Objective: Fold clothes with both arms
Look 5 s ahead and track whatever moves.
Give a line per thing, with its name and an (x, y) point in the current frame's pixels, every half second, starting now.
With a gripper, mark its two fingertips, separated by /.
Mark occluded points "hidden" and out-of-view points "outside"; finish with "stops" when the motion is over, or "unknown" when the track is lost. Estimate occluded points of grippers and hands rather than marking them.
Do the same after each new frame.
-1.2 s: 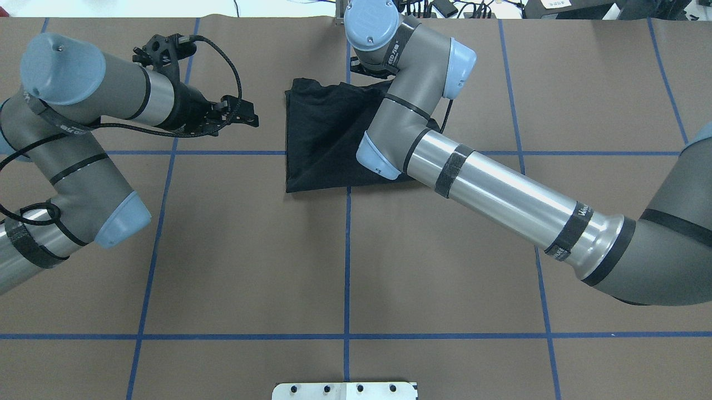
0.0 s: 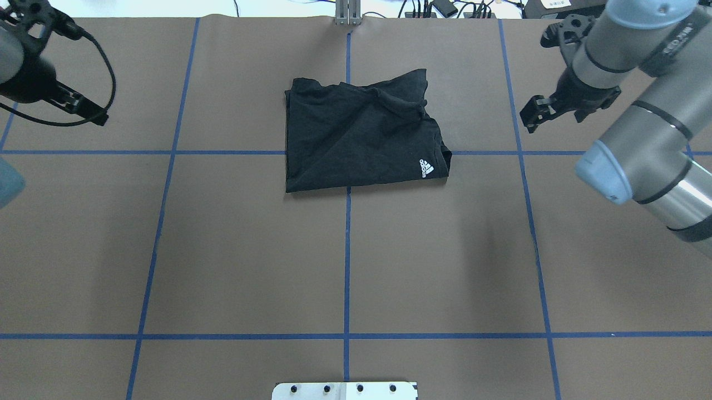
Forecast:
robot's left gripper: (61, 98)/(104, 120) outside outside outside outside outside outside stops
robot's right gripper: (533, 130)/(577, 120) (671, 152)/outside outside outside outside outside outside outside outside outside outside

